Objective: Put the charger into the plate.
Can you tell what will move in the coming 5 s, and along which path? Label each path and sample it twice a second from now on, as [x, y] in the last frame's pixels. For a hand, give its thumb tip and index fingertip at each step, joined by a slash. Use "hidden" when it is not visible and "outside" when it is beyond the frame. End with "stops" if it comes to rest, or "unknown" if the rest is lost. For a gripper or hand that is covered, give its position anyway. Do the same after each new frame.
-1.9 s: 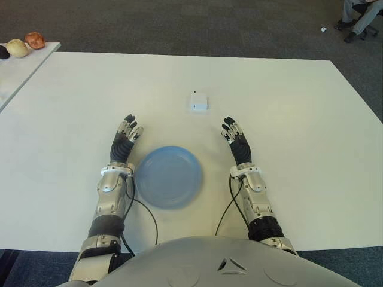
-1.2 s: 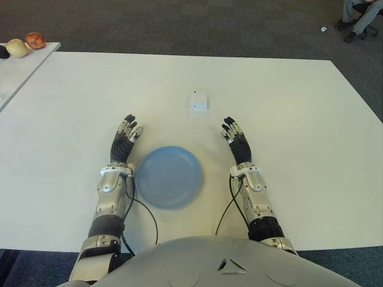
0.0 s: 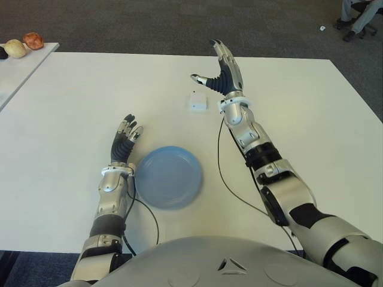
white charger: [199, 101] [199, 101] [199, 101] [199, 101] [199, 101] [199, 101] [199, 101] [200, 103] [202, 107] [203, 110] [213, 120]
right robot hand: [191, 76]/[211, 41] [171, 89]/[182, 60] [177, 111]/[183, 84] [181, 116]/[184, 91] [184, 121]/[186, 97] [184, 123]/[187, 101] [184, 121]/[188, 101] [188, 121]/[190, 102] [195, 120]/[194, 105] [202, 120]/[197, 108] [218, 133]/[209, 121]

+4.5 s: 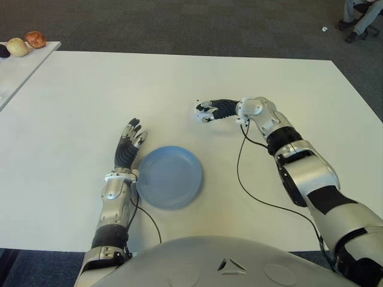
white charger: [203, 110] [213, 120] [222, 131] [226, 135] stops
right robot hand: [202, 120]/[197, 108] [218, 133]/[209, 121] [234, 146]/[221, 135] [240, 152]/[224, 142] [227, 134]/[216, 113] [219, 125]/[215, 96] [215, 129]/[214, 100] [212, 136]/[209, 112] [215, 138]/[212, 118] [217, 140]/[214, 121] [218, 141]/[215, 124]

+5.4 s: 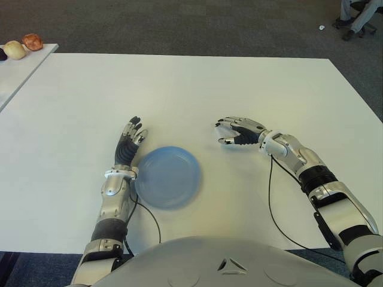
left robot hand: [147, 130]/[136, 117] [147, 131]/[137, 117] [147, 131]/[137, 117] [146, 132]/[137, 118] [145, 133]/[136, 119] [142, 135]/[134, 121] [141, 136]/[132, 122] stops
right robot hand: [218, 141]/[215, 125] [218, 142]/[215, 125] [218, 142]/[216, 125] [217, 143]/[216, 123] [218, 146]/[215, 123] [218, 147]/[214, 124] [217, 146]/[213, 124] [216, 146]/[212, 124] [213, 145]/[209, 123] stops

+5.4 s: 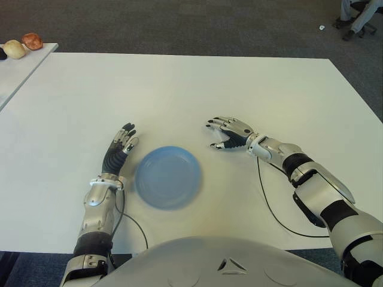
white charger: [224, 134] [224, 134] [225, 134] [227, 134] [228, 134] [229, 134] [236, 136] [238, 136] [237, 135] [234, 133] [226, 120]
left robot hand: [138, 138]/[130, 124] [138, 139]/[130, 124] [135, 139]/[128, 124] [133, 140]/[126, 125] [133, 140]/[125, 125] [132, 140]/[124, 125] [132, 141]/[124, 125] [130, 141]/[123, 126] stops
right robot hand: [210, 146]/[206, 126] [212, 143]/[209, 124] [214, 143]/[212, 124] [216, 143]/[214, 123] [218, 144]/[216, 123] [220, 145]/[217, 124] [224, 151]/[227, 128] [224, 151]/[229, 128] [223, 149]/[229, 126] [220, 148]/[227, 124] [211, 136]/[218, 110]

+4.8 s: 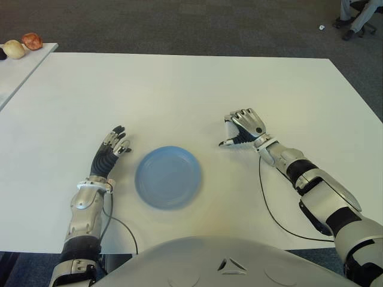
white charger: [233, 130] [215, 105] [182, 115] [169, 123] [160, 132] [157, 137] [158, 138] [163, 140] [163, 141] [167, 159] [167, 166]
left robot hand: [129, 141]/[121, 126] [130, 139]/[122, 124] [132, 134]/[123, 120] [133, 132]/[123, 119] [134, 131]/[124, 118] [134, 130]/[124, 118] [134, 130]/[124, 117] [135, 130]/[126, 117] [135, 130]/[127, 118] [135, 133]/[127, 120] [135, 134]/[128, 122]
right robot hand: [219, 145]/[226, 121] [200, 124]/[206, 93] [166, 139]/[169, 101] [153, 148]/[155, 110] [144, 157]/[147, 120] [141, 160]/[143, 125] [141, 161]/[143, 126] [148, 162]/[149, 128] [151, 166]/[144, 127] [153, 162]/[139, 117] [154, 161]/[136, 114]

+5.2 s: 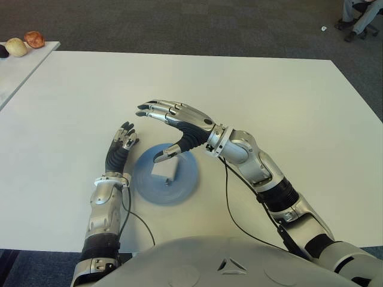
right robot hand: [154, 161]/[136, 114] [175, 129]/[175, 86] [196, 97]/[213, 59] [212, 75]/[243, 41] [211, 92]/[237, 63] [209, 108]/[232, 84] [209, 118]/[226, 98] [211, 124]/[224, 108] [210, 121]/[222, 106] stops

